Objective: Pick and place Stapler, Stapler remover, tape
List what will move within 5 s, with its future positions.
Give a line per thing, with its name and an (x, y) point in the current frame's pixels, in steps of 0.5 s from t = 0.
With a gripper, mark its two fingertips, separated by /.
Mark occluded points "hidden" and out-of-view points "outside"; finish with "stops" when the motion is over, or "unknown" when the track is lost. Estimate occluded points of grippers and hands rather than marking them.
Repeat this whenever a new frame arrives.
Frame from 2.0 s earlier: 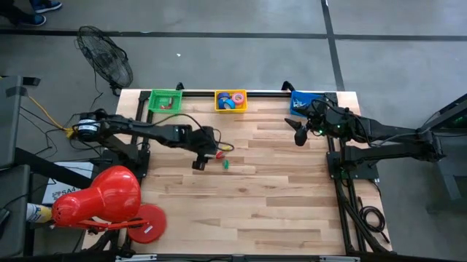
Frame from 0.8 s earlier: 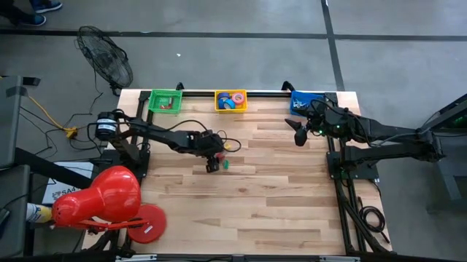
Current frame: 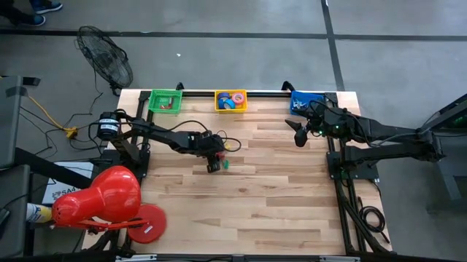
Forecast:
small red stapler: (220, 155) (221, 155) (212, 137) hidden hidden hidden hidden hidden hidden hidden hidden
robot's left gripper: (220, 151)/(221, 157) (220, 152)/(220, 154) (211, 138)/(213, 140) (194, 112)/(196, 113) (175, 100)/(178, 101) (169, 100)/(171, 101) (168, 101)/(174, 103) (178, 100)/(183, 103) (204, 107)/(205, 112) (218, 128)/(217, 134) (225, 134)/(225, 144)
robot's right gripper: (285, 120)/(291, 111) (286, 121)/(291, 112) (286, 121)/(291, 112) (287, 118)/(294, 109) (289, 115)/(296, 107) (291, 112)/(298, 104) (291, 112)/(298, 104) (291, 112)/(298, 104) (290, 113)/(298, 105) (289, 116)/(295, 107) (288, 117)/(295, 108)

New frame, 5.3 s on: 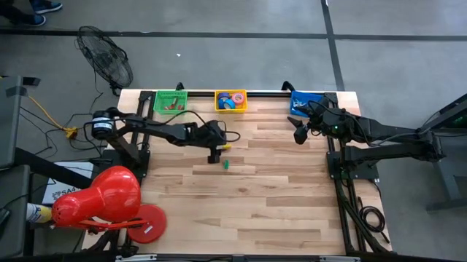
small yellow stapler: (227, 146) (227, 146) (227, 146) (225, 143) (221, 136) hidden hidden hidden hidden hidden hidden
green plastic basket: (171, 103) (171, 103) (171, 103) (171, 103) (171, 103) (171, 103) (171, 103) (171, 103) (171, 103) (174, 103) (182, 105)
robot's left gripper: (226, 138)/(226, 149) (226, 138)/(228, 148) (225, 140)/(228, 150) (227, 143)/(229, 150) (227, 144)/(227, 146) (206, 117)/(208, 119) (185, 102)/(187, 103) (176, 100)/(179, 101) (176, 100)/(179, 102) (175, 100)/(180, 102) (193, 105)/(196, 109)

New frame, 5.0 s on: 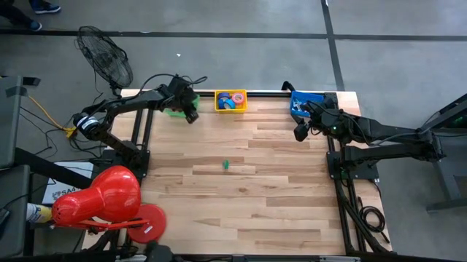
robot's left gripper: (193, 105)/(196, 109) (192, 99)/(195, 102) (201, 102)/(202, 106) (214, 124)/(214, 129) (223, 144)/(220, 153) (228, 158)/(221, 166) (232, 162)/(222, 166) (232, 163)/(222, 165) (228, 164)/(221, 165) (224, 164)/(222, 165) (221, 138)/(220, 141)
robot's right gripper: (291, 114)/(299, 106) (290, 116)/(298, 108) (290, 116)/(298, 108) (289, 118)/(296, 110) (288, 123)/(294, 114) (288, 127)/(293, 118) stops

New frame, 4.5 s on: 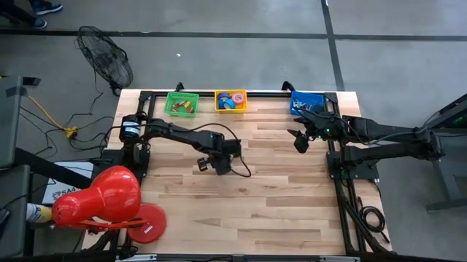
robot's left gripper: (224, 164)/(222, 165) (221, 138)/(220, 141) (201, 104)/(201, 107) (185, 100)/(187, 102) (184, 107)/(185, 109) (181, 101)/(184, 105) (181, 99)/(186, 105) (185, 101)/(190, 109) (198, 111)/(202, 119) (196, 127)/(200, 135) (190, 132)/(193, 141)
robot's right gripper: (288, 130)/(293, 121) (288, 129)/(293, 120) (289, 126)/(295, 118) (289, 126)/(295, 117) (289, 126)/(295, 117) (289, 126)/(295, 118) (288, 128)/(294, 120) (293, 131)/(298, 123) (309, 130)/(314, 123) (306, 139)/(307, 132) (306, 143)/(306, 135)

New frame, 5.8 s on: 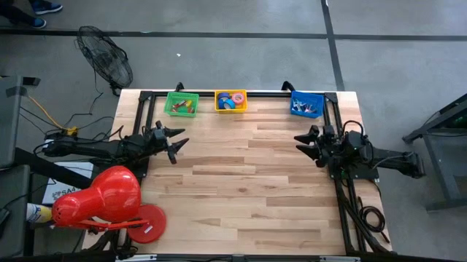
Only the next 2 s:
robot's left gripper: (185, 131)/(189, 139) (186, 133)/(189, 141) (188, 140)/(190, 150) (188, 142)/(190, 152) (185, 137)/(186, 147)

